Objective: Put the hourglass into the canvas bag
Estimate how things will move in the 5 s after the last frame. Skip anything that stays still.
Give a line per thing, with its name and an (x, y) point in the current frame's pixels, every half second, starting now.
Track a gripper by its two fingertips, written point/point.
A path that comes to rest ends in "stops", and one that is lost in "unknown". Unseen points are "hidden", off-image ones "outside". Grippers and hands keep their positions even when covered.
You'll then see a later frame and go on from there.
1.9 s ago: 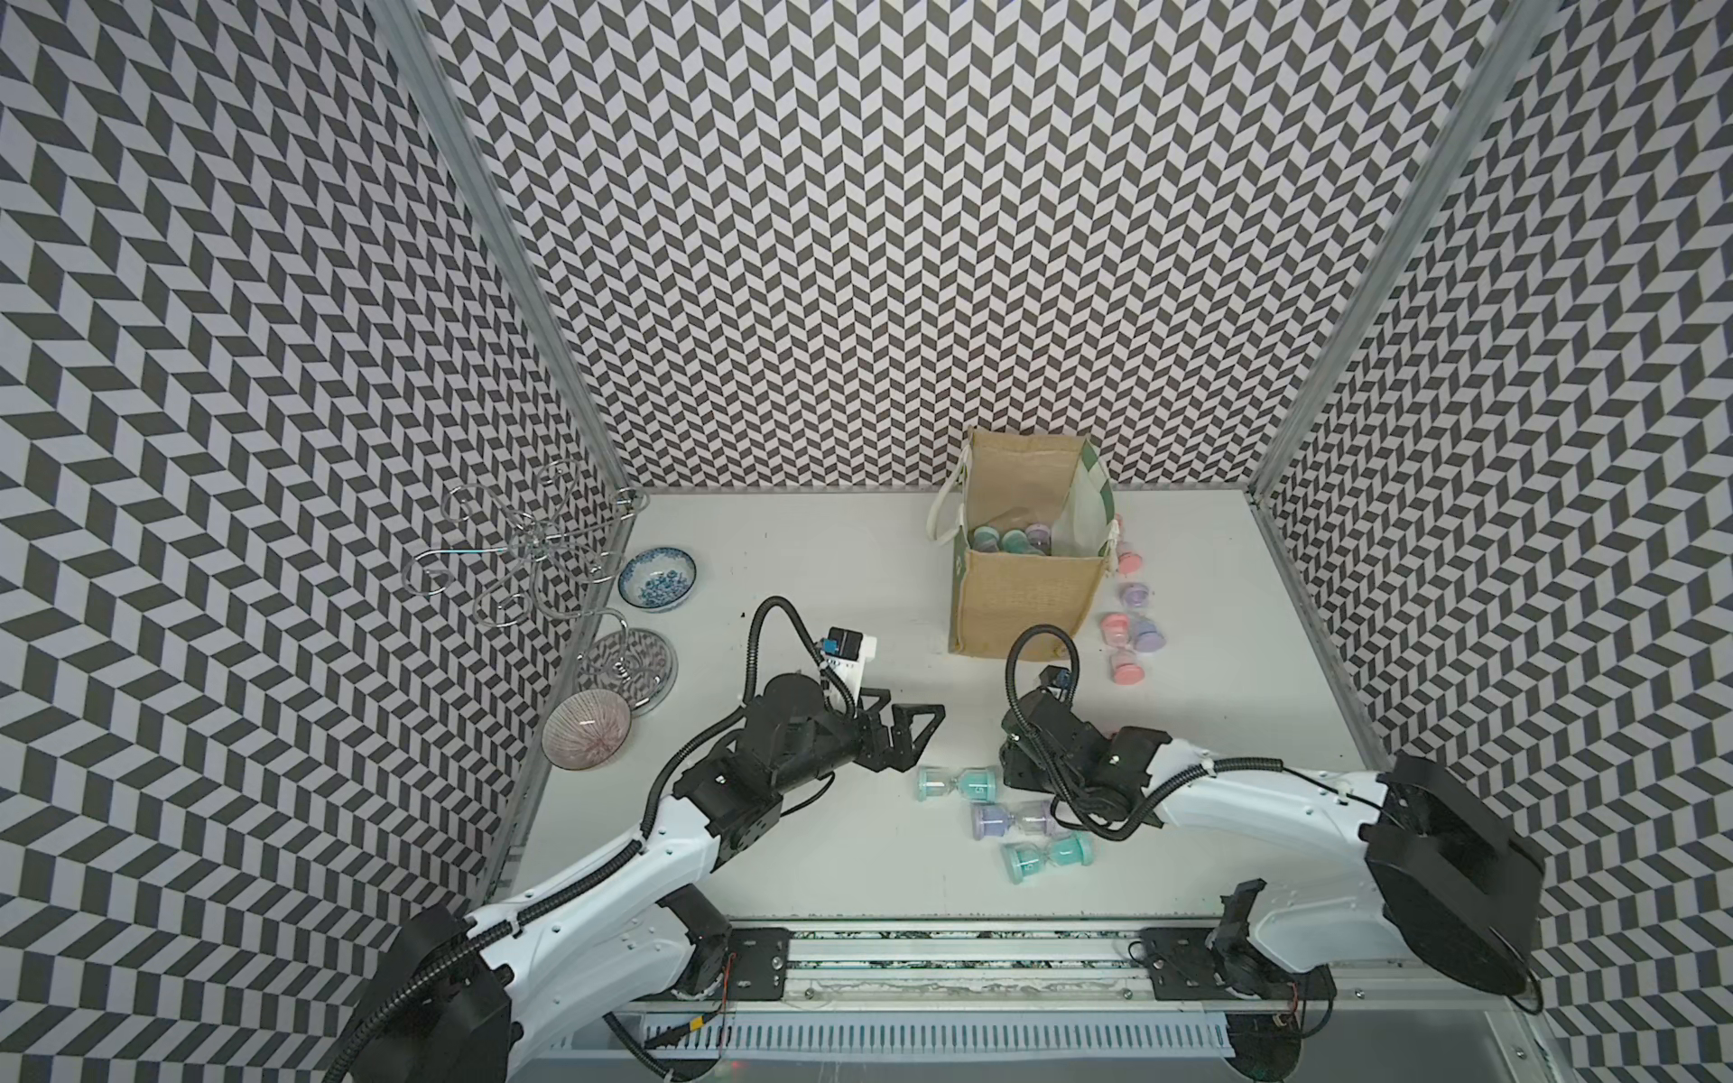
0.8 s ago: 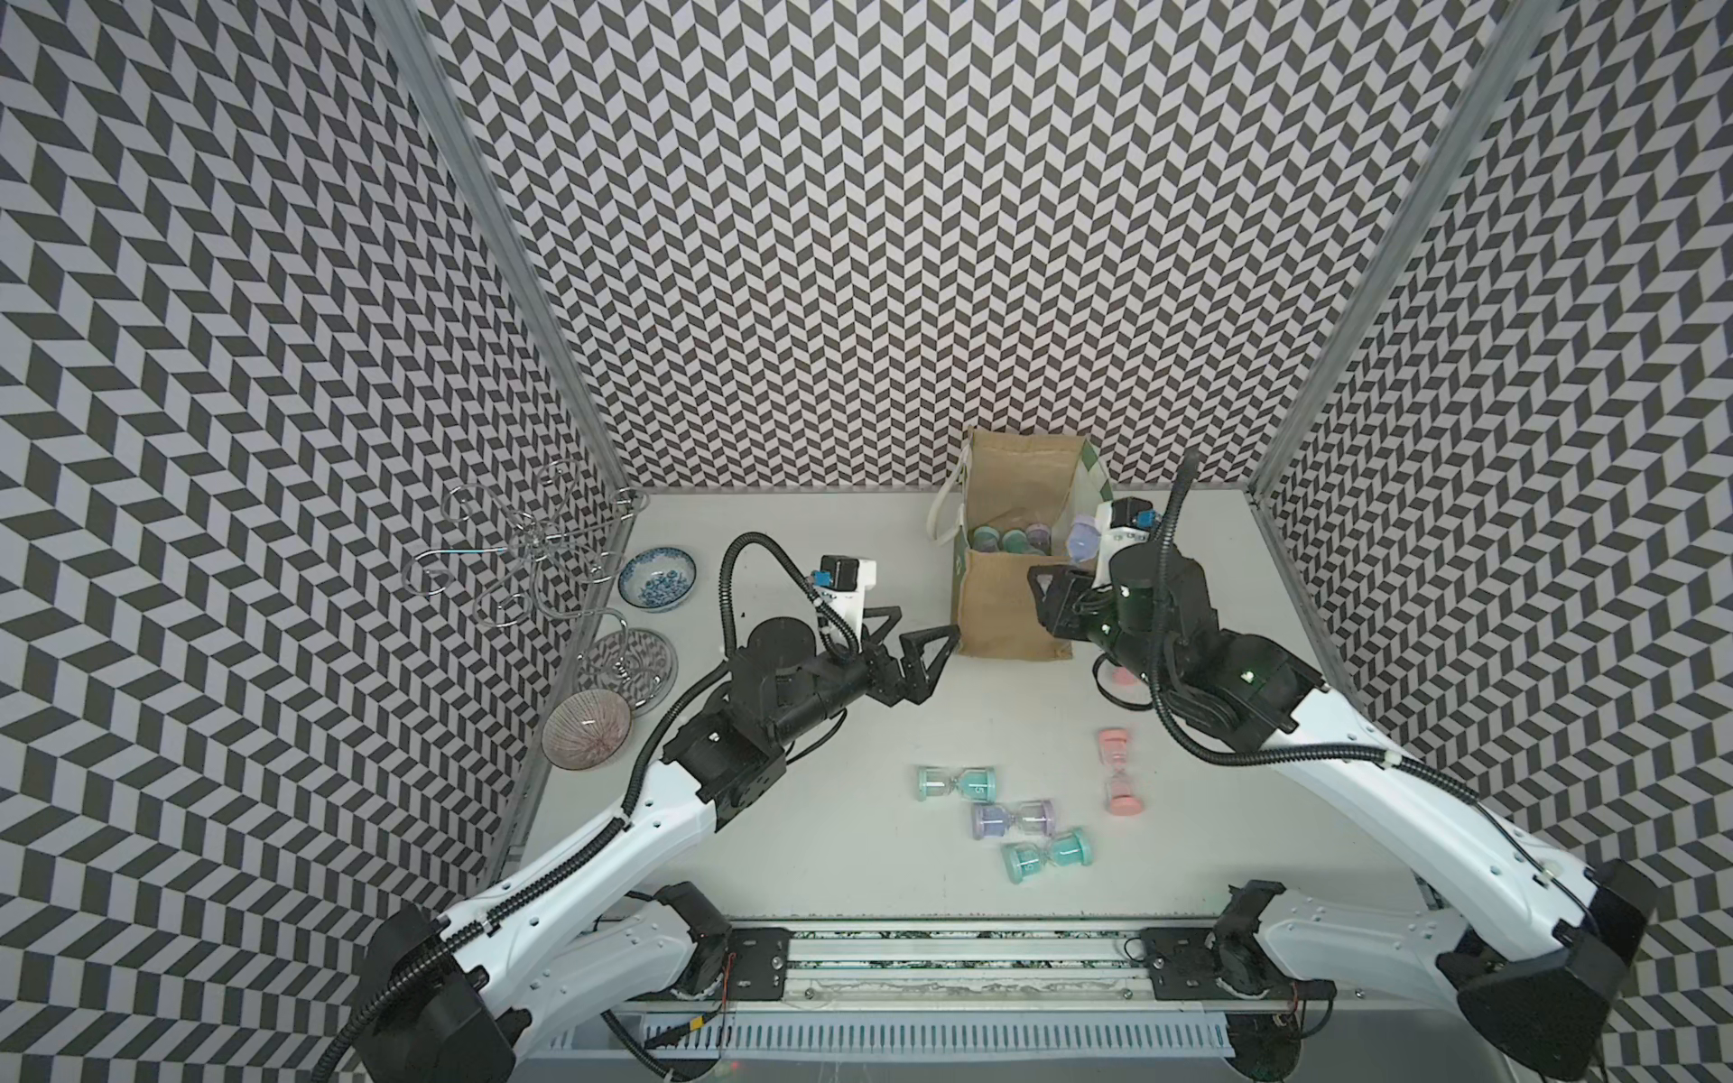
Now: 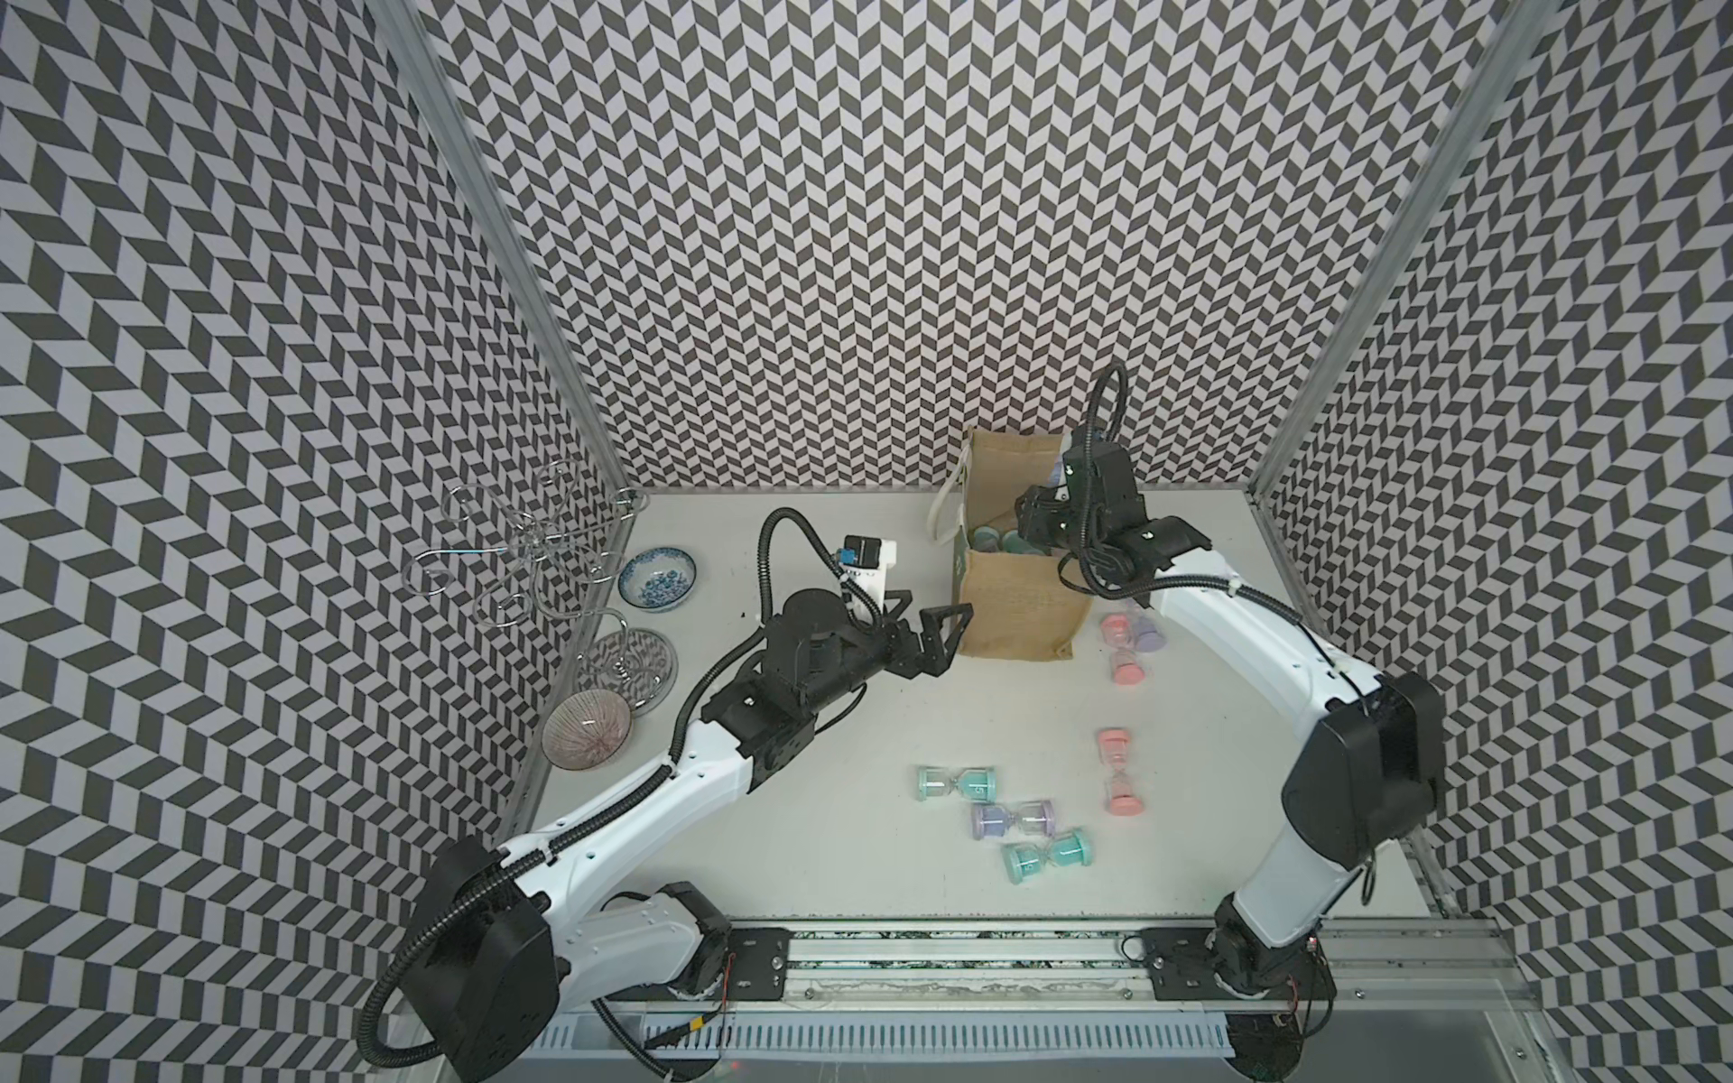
left gripper: (913, 596)/(972, 609) (902, 588)/(959, 601) (907, 588)/(964, 604) (907, 585)/(964, 604) (904, 582)/(961, 601) (882, 610)/(939, 624) (859, 638)/(918, 647) (841, 662)/(901, 666) (831, 680)/(891, 680) stops
right gripper: (1018, 504)/(1029, 536) (996, 520)/(1007, 550) (991, 531)/(1005, 558) (988, 528)/(1002, 560) (994, 504)/(996, 544) (964, 601)/(979, 642) (933, 699)/(961, 740) (914, 769)/(948, 810) (910, 796)/(942, 837) stops

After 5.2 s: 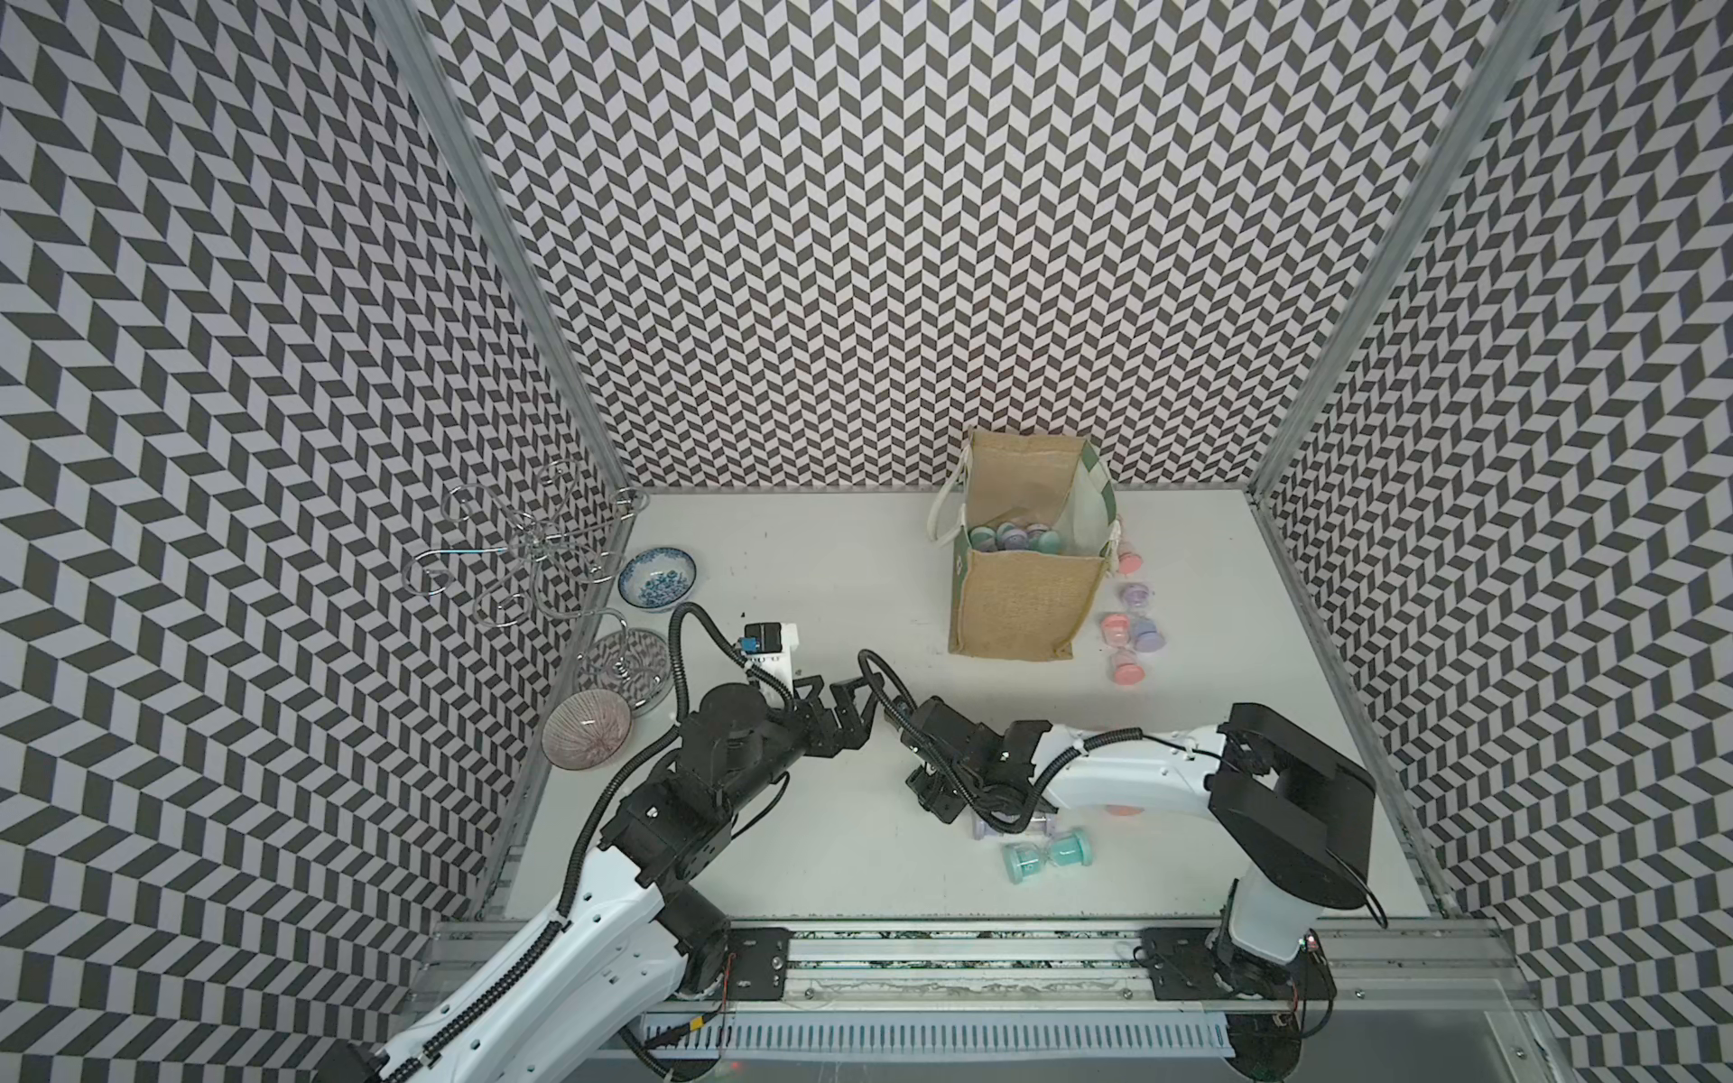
teal hourglass: hidden hidden hidden hidden (990, 557) (1032, 474) hidden hidden hidden (1021, 539) (1021, 539)
left gripper: (823, 680)/(880, 680) (820, 677)/(880, 677) (816, 669)/(879, 670) (818, 646)/(884, 658) (839, 631)/(905, 658) (869, 627)/(933, 667) (880, 629)/(944, 671) stops
right gripper: (910, 782)/(942, 820) (913, 768)/(945, 806) (916, 744)/(948, 782) (926, 664)/(959, 707) (958, 559)/(986, 604) (999, 475)/(1017, 516) (995, 494)/(1009, 529) (991, 512)/(1001, 545) (990, 503)/(998, 541) (1003, 477)/(1012, 518) (1034, 517)/(1051, 560)

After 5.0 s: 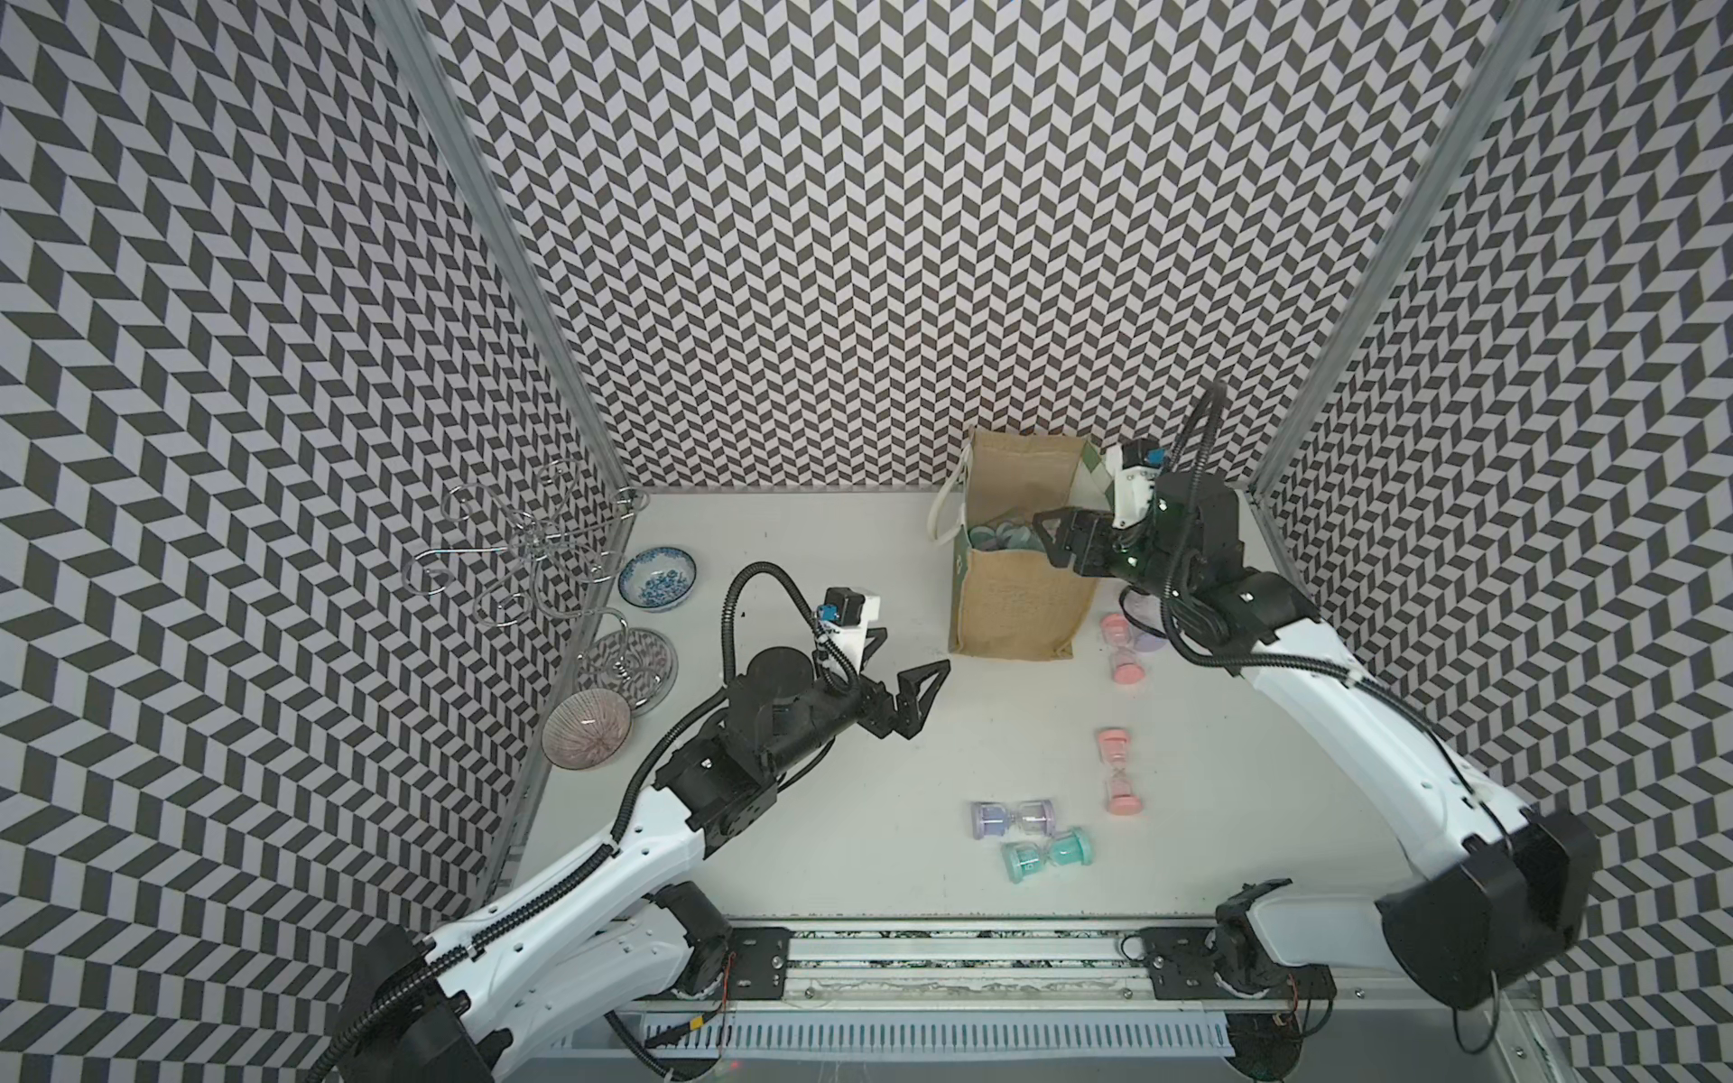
pink hourglass: (1118, 769) (1118, 769) (1118, 769) (1117, 770) (1115, 771) (1112, 769) (1105, 755) (1096, 697) (1080, 636) (1063, 575) (1045, 514)
left gripper: (885, 631)/(950, 663) (901, 643)/(965, 678) (917, 655)/(980, 693) (921, 658)/(983, 697) (921, 658)/(983, 698) (921, 658)/(982, 698) (921, 658)/(980, 696) (918, 647)/(980, 682) (914, 627)/(977, 660) (909, 606)/(973, 636) (904, 585)/(969, 612)
right gripper: (1034, 517)/(1051, 560) (1052, 605)/(1058, 649) (1069, 692)/(1065, 738) (1077, 714)/(1073, 758) (1084, 721)/(1080, 761) (1087, 724)/(1085, 762) (1080, 715)/(1083, 753) (1067, 656)/(1081, 696) (1054, 594)/(1066, 634) (1042, 531)/(1049, 570) (1029, 468)/(1032, 506)

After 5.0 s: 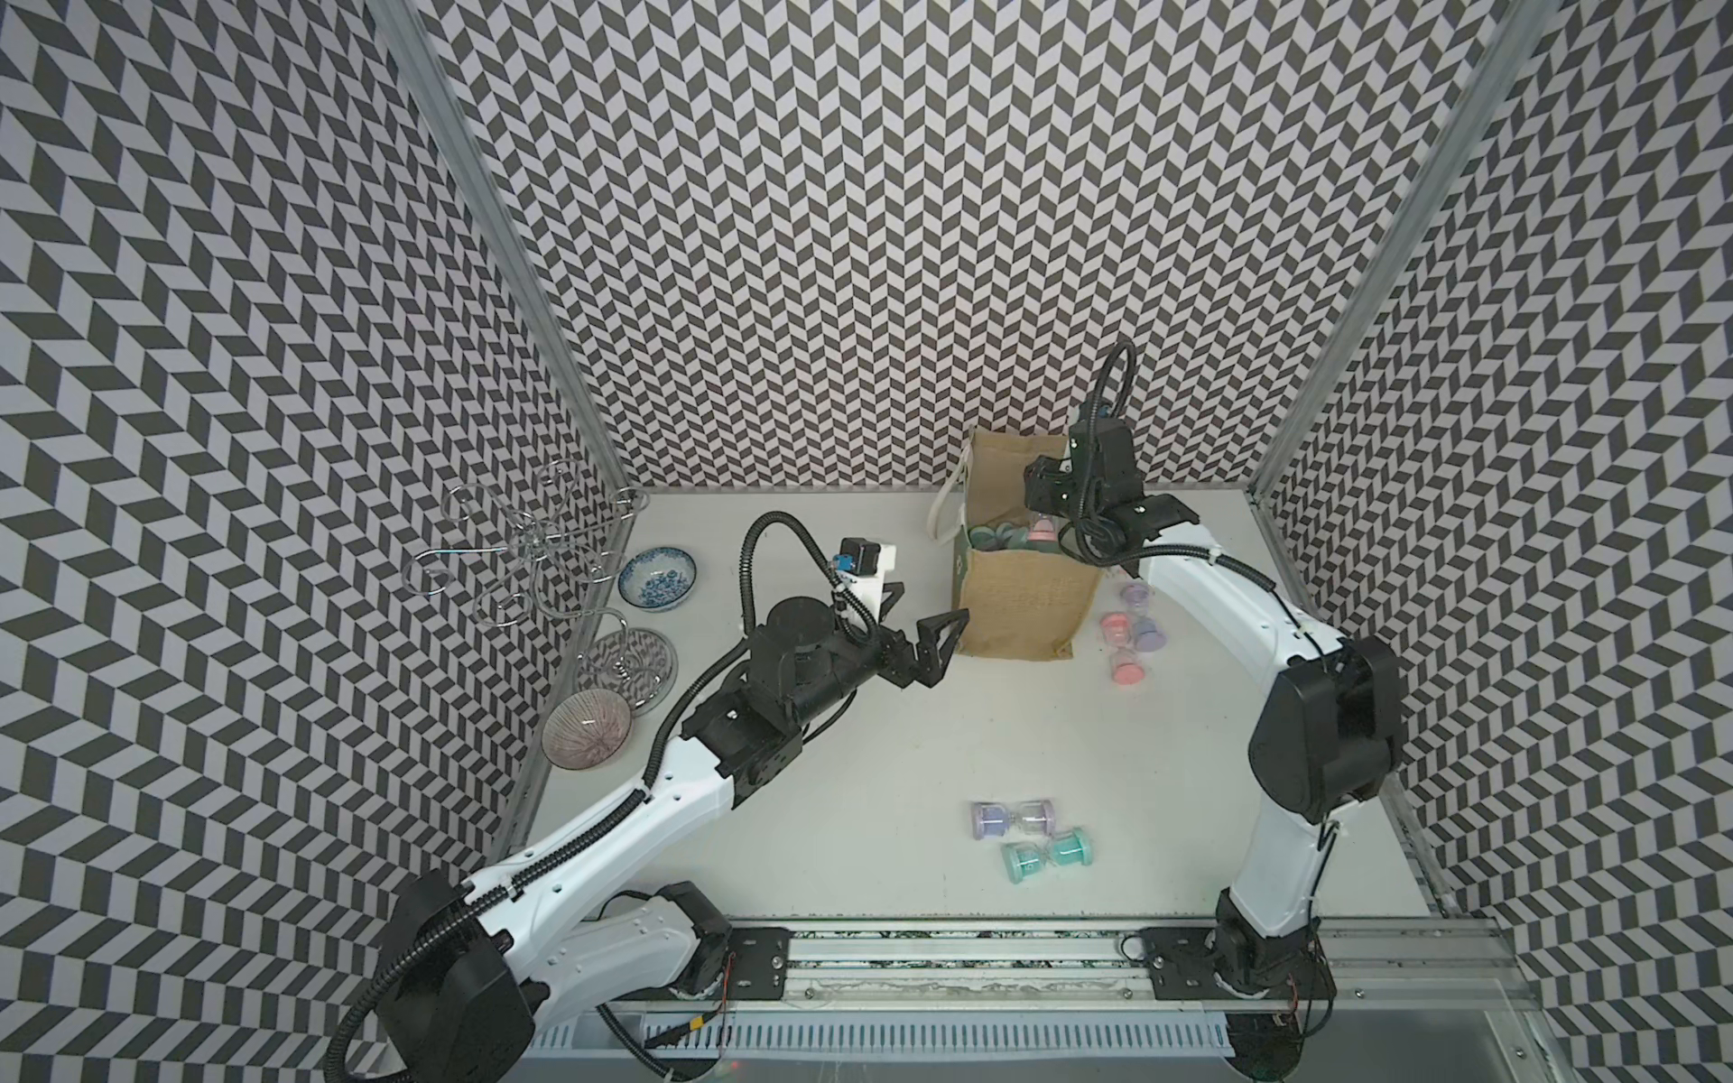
left gripper: (904, 585)/(969, 612) (902, 582)/(967, 609) (902, 582)/(967, 606) (902, 579)/(965, 606) (891, 590)/(953, 617) (879, 624)/(940, 649) (866, 663)/(926, 685) stops
right gripper: (1029, 468)/(1032, 506) (1012, 507)/(1014, 540) (1008, 505)/(1008, 543) (1011, 481)/(1015, 521) (991, 504)/(999, 547) (981, 615)/(995, 661) (975, 745)/(996, 793) (978, 788)/(1005, 837) (964, 826)/(994, 869) (972, 772)/(994, 810) (979, 756)/(1002, 794)

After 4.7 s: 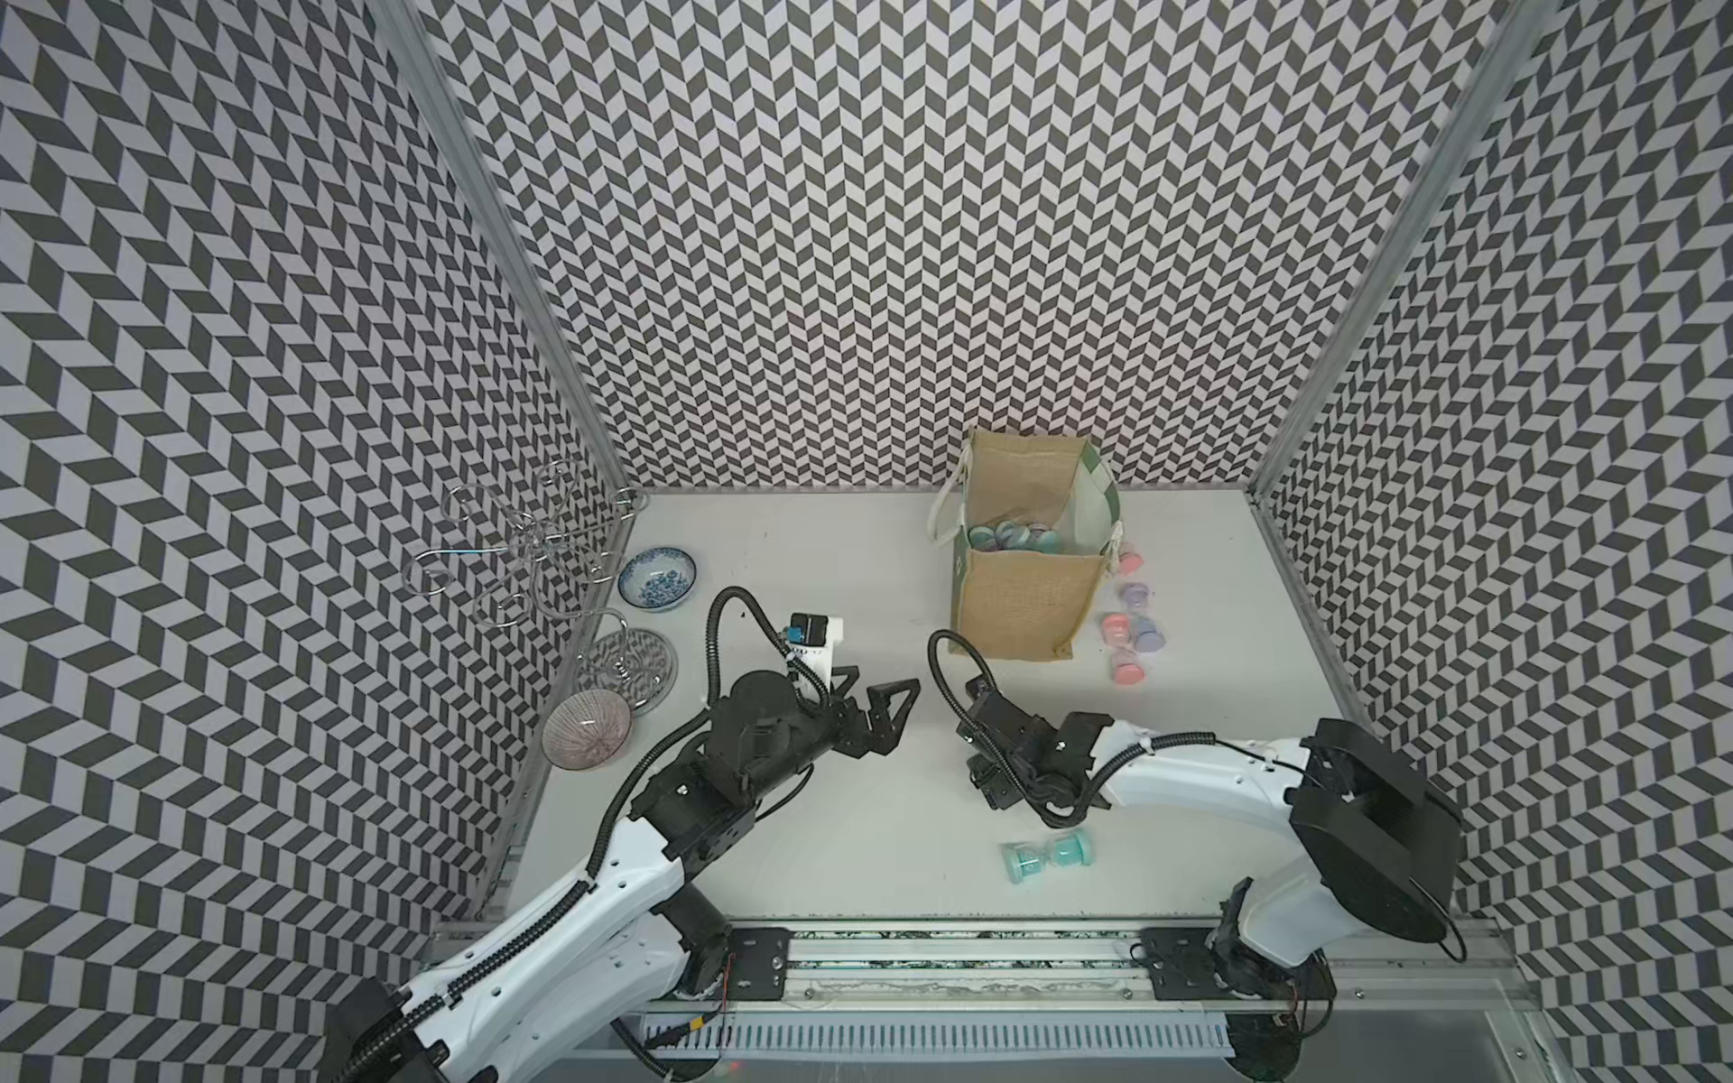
purple hourglass: hidden hidden hidden hidden (1048, 736) (1051, 659) (1055, 562) (1059, 504) hidden hidden hidden
left gripper: (858, 669)/(921, 682) (861, 671)/(923, 685) (864, 666)/(926, 680) (867, 661)/(929, 675) (869, 656)/(929, 670) (872, 629)/(933, 644) (878, 602)/(940, 617) (886, 587)/(948, 601) stops
right gripper: (969, 766)/(994, 807) (986, 750)/(1007, 785) (988, 739)/(1013, 777) (995, 725)/(1017, 764) (1005, 703)/(1022, 743) (1010, 613)/(1030, 659) (1019, 512)/(1035, 557) (1023, 469)/(1029, 507) (1013, 506)/(1015, 539) (999, 506)/(1005, 547) (1002, 479)/(1013, 520)

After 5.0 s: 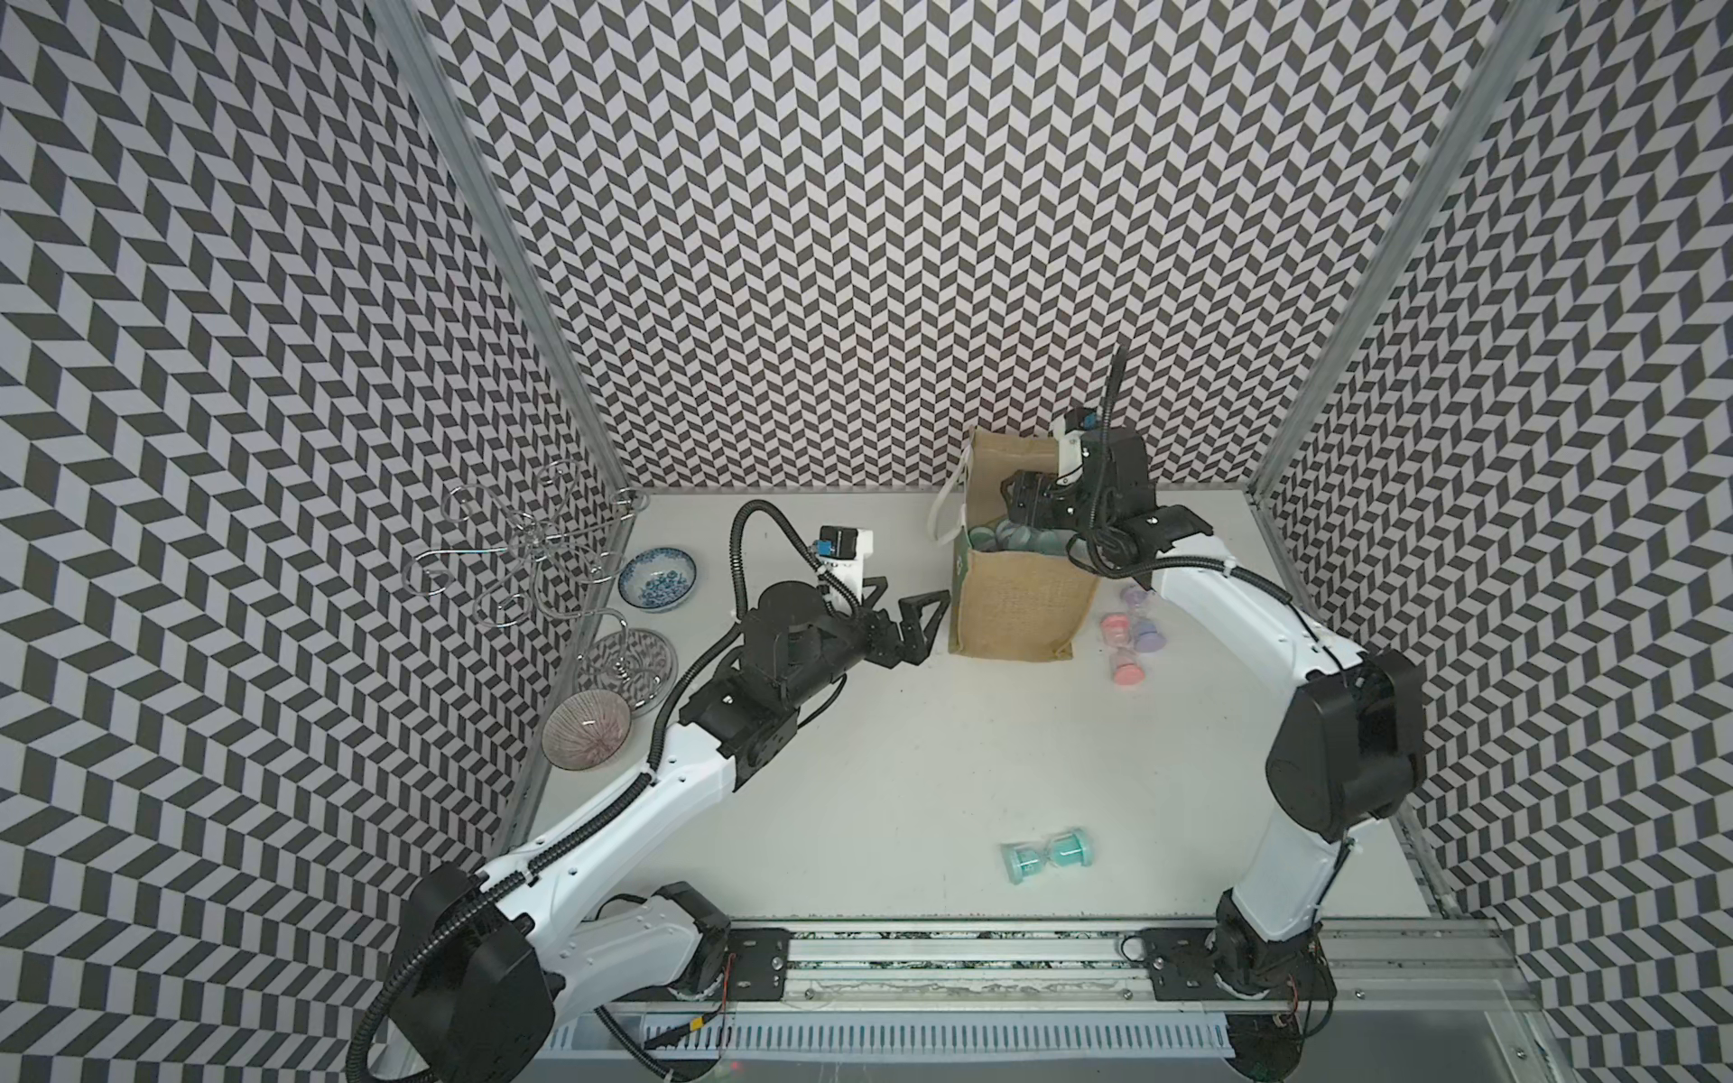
teal hourglass: (1048, 856) (1048, 856) hidden hidden hidden hidden (1026, 823) (1010, 820) (1028, 845) stops
left gripper: (888, 579)/(950, 593) (872, 596)/(934, 612) (861, 632)/(921, 642) (849, 668)/(907, 673) (848, 688)/(904, 690) (850, 682)/(907, 685) (856, 677)/(913, 682) (858, 671)/(915, 680) (858, 662)/(915, 673) (862, 655)/(919, 666) (865, 632)/(922, 643)
right gripper: (1002, 479)/(1013, 520) (972, 536)/(994, 585) (986, 667)/(1006, 718) (999, 798)/(1019, 851) (1013, 853)/(1024, 907) (1007, 818)/(1007, 861) (1007, 796)/(1005, 831) (1002, 785)/(1005, 818) (997, 783)/(1007, 813) (998, 749)/(1010, 782) (999, 698)/(1017, 742)

